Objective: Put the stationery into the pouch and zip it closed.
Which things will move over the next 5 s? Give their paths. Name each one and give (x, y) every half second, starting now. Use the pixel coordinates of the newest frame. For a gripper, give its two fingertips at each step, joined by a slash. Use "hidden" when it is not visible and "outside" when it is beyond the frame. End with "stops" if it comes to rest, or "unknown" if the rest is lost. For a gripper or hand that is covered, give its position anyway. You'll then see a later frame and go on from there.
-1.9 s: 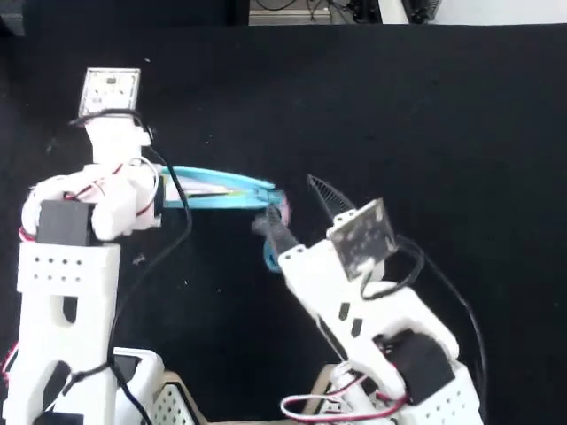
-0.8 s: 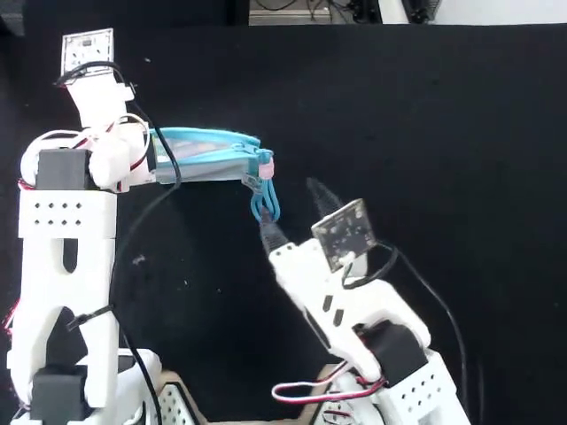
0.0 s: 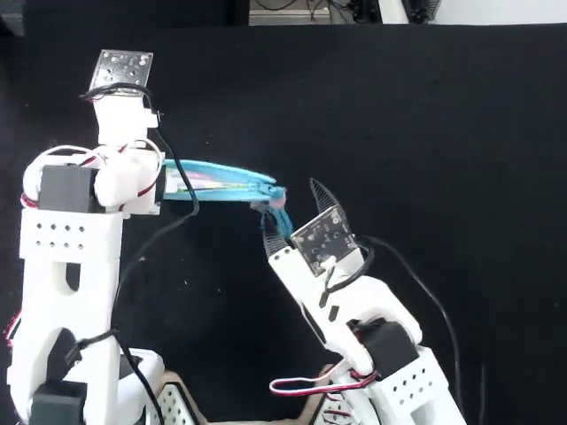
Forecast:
translucent blue-trimmed zipper pouch: (199, 182) (197, 180) (197, 181) (197, 182) (199, 184) (204, 186) (207, 187) stops
left gripper: (144, 175)/(149, 182) (142, 173)/(147, 180) (142, 173)/(147, 180) (142, 173)/(147, 180) (145, 174)/(150, 182) (152, 179)/(158, 186) (157, 182)/(163, 189) stops
right gripper: (265, 212)/(310, 178) (262, 211)/(305, 177) (264, 212)/(297, 186) (266, 213)/(290, 195) (264, 215)/(284, 202) (257, 220)/(282, 206) (254, 221)/(282, 207) (254, 217)/(285, 203) (254, 216)/(286, 201) (265, 213)/(285, 200) (273, 208)/(289, 198)

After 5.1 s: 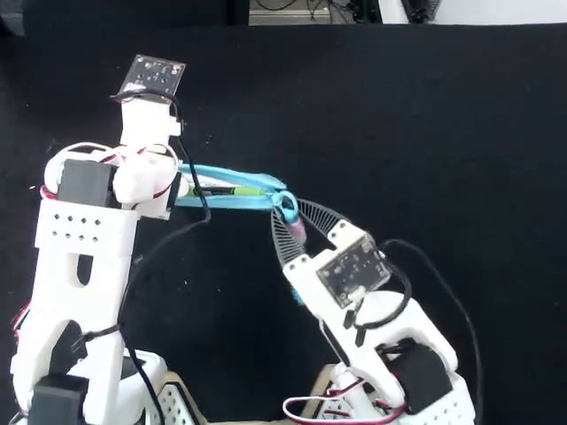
translucent blue-trimmed zipper pouch: (211, 187) (215, 184) (212, 184) (214, 180) (221, 183) (228, 187) (239, 195) (251, 206) (251, 212) (253, 217) (253, 218)
left gripper: (161, 180)/(167, 187) (167, 171)/(172, 178) (160, 157)/(177, 167) (153, 144)/(187, 158) (147, 157)/(186, 168) (141, 170)/(185, 178) (152, 157)/(193, 162) (179, 143)/(221, 150) (194, 192)/(235, 205) (245, 222)/(287, 250) (276, 248)/(314, 288)
right gripper: (274, 207)/(291, 197) (273, 201)/(289, 189) (274, 200)/(289, 188) (272, 192)/(287, 181) (268, 177)/(284, 165) (263, 162)/(280, 149) (270, 167)/(288, 155) (285, 195)/(303, 183) (289, 203)/(307, 191) (292, 211)/(310, 199) (292, 212)/(310, 201)

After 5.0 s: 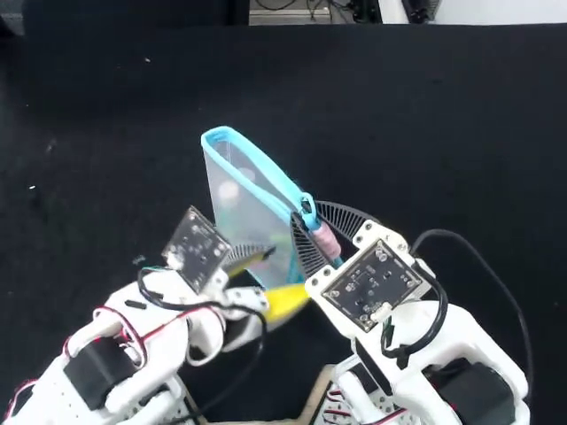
translucent blue-trimmed zipper pouch: (253, 218) (247, 207) (274, 197) (270, 233) (275, 232) (275, 234) (273, 228) (259, 201) (254, 212) (250, 221) (248, 222)
left gripper: (276, 248)/(314, 288) (235, 223)/(281, 248) (191, 221)/(238, 243) (214, 259)/(260, 296) (212, 219)/(254, 251) (223, 213)/(261, 251) (237, 211)/(262, 249) (238, 213)/(249, 231) (225, 233)/(237, 249) (227, 240)/(237, 256) (228, 237)/(238, 252)
right gripper: (292, 212)/(310, 201) (292, 212)/(310, 201) (295, 216)/(314, 205) (288, 213)/(306, 204) (287, 212)/(306, 202) (283, 214)/(301, 205) (277, 220)/(294, 209) (285, 213)/(302, 202) (287, 208)/(306, 198) (300, 213)/(318, 203) (322, 197)/(338, 188)

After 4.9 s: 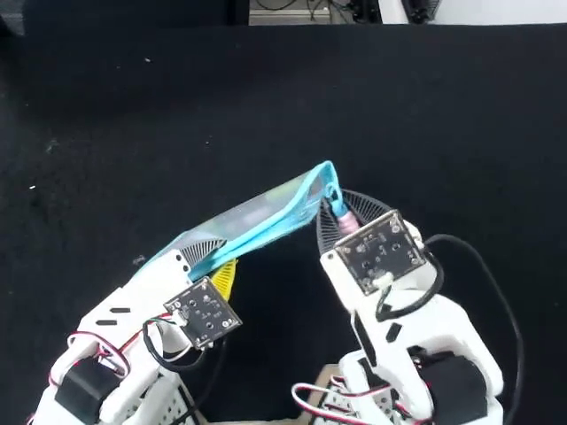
translucent blue-trimmed zipper pouch: (246, 224) (254, 211) (262, 199) (262, 198) (258, 206) (253, 214) (246, 221) (246, 223) (251, 226) stops
left gripper: (227, 240)/(237, 256) (231, 226)/(241, 239) (236, 212)/(246, 221) (236, 211)/(249, 220) (235, 218)/(250, 230) (233, 225)/(251, 240) (228, 235)/(240, 254) (228, 239)/(237, 258) (231, 240)/(238, 261) stops
right gripper: (322, 197)/(338, 189) (322, 193)/(339, 185) (321, 189)/(340, 181) (311, 194)/(330, 185) (296, 204)/(314, 193) (281, 214)/(298, 201) (272, 214)/(287, 201) (286, 191)/(301, 179) (317, 165)/(333, 155) (328, 161)/(344, 152) (330, 168)/(348, 157)

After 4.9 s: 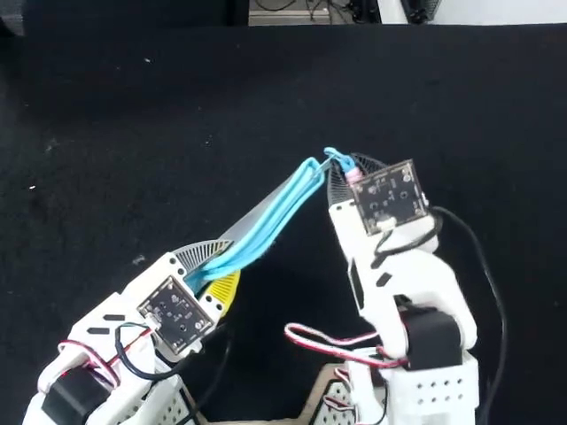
translucent blue-trimmed zipper pouch: (257, 227) (249, 225) (241, 224) (127, 164) (129, 155) (180, 173) (216, 205) (231, 253) (234, 274) stops
left gripper: (233, 241)/(241, 262) (226, 240)/(235, 261) (220, 240)/(229, 259) (117, 184)/(131, 197) (137, 149)/(151, 158) (194, 163)/(208, 170) (242, 189)/(253, 198) (225, 171)/(256, 184) (174, 178)/(206, 190) (139, 237)/(158, 243) (129, 266)/(145, 270)
right gripper: (332, 161)/(348, 153) (319, 193)/(349, 171) (307, 226)/(350, 189) (323, 213)/(353, 192) (339, 216)/(359, 207) (334, 229)/(352, 220) (333, 235)/(350, 226) (333, 236)/(350, 227) (333, 236)/(350, 227) (337, 238)/(353, 229) (344, 247)/(358, 240)

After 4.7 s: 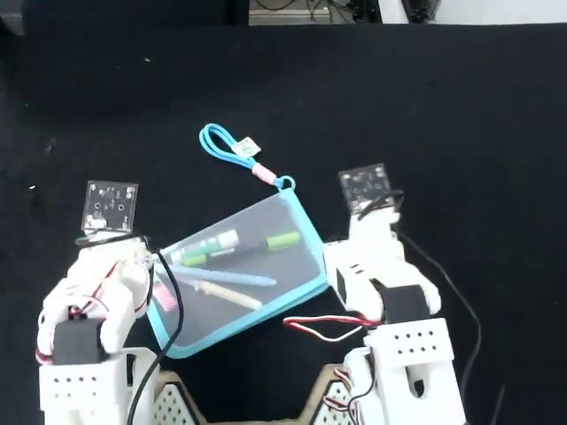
translucent blue-trimmed zipper pouch: (234, 274) (235, 274) (235, 274) (236, 273) (236, 273) (239, 271) (243, 268) stops
left gripper: (128, 264)/(144, 267) (130, 268)/(145, 271) (131, 273)/(146, 276) (132, 275)/(146, 278) (132, 277)/(145, 279) (136, 277)/(148, 280) (141, 277)/(153, 281) (138, 277)/(150, 280) (129, 278)/(141, 280) (120, 278)/(133, 280) (120, 278)/(133, 280)
right gripper: (339, 239)/(354, 231) (346, 253)/(360, 247) (353, 267)/(366, 262) (360, 273)/(372, 269) (366, 274)/(378, 271) (378, 275)/(389, 274) (390, 276)/(401, 276) stops

